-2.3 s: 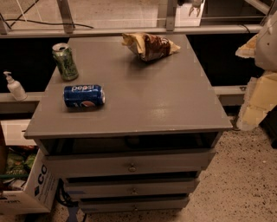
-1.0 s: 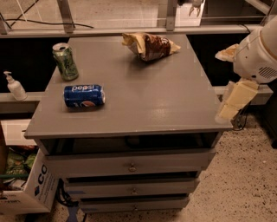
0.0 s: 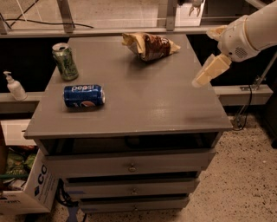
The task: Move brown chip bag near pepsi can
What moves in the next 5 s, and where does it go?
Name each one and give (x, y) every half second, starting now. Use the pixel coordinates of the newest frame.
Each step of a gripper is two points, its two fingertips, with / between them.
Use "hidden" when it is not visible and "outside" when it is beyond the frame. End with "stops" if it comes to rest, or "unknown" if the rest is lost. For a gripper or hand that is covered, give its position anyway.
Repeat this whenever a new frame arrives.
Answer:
brown chip bag: (150, 46) (150, 46) (150, 46) (150, 46) (150, 46) (150, 46) (148, 46) (145, 42) (144, 39) (143, 40) (141, 46)
robot gripper: (195, 84)/(207, 33) (194, 85)/(208, 33) (183, 83)/(197, 33) (167, 81)/(182, 35) (154, 79)/(168, 38) (144, 74)/(160, 37) (136, 67)/(152, 34) (136, 55)/(146, 34) (138, 47)/(144, 34) (140, 45)/(145, 35) (141, 48)/(145, 40)

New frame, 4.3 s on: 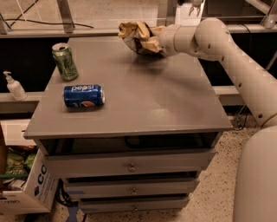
brown chip bag: (143, 38) (142, 44) (140, 50) (138, 62) (137, 69) (136, 74) (135, 78) (133, 82) (128, 86) (125, 90) (125, 92)
robot gripper: (140, 43)/(145, 34) (141, 47)/(145, 39) (141, 51)/(145, 44) (141, 64)/(144, 56) (141, 71)/(144, 62) (141, 75)/(144, 67) (142, 79)/(145, 71) (141, 83)/(143, 74) (136, 87)/(138, 78) (133, 91)/(134, 82) (133, 94)/(134, 84)

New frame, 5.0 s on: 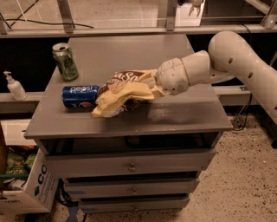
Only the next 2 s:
robot gripper: (133, 94)/(134, 84) (134, 101)/(134, 84) (135, 107)/(133, 84) (150, 117)/(135, 70) (163, 108)/(144, 49)

